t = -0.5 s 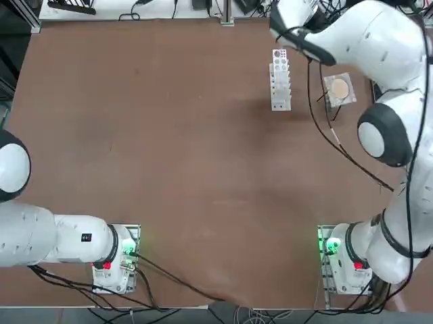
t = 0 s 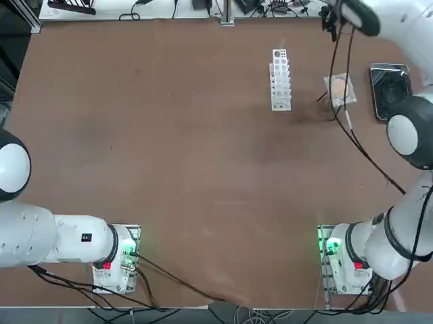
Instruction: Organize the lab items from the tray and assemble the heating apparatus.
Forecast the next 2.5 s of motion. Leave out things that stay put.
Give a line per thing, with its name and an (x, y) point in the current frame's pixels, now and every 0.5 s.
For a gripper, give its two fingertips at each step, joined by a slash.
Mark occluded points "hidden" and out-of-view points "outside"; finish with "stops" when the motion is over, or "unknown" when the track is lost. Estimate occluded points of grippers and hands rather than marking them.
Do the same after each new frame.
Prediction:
right gripper: (334, 40)/(353, 32) (360, 28)/(382, 23) (386, 15)/(410, 14) (384, 18)/(409, 17) (382, 22)/(407, 20) (380, 26)/(406, 24)

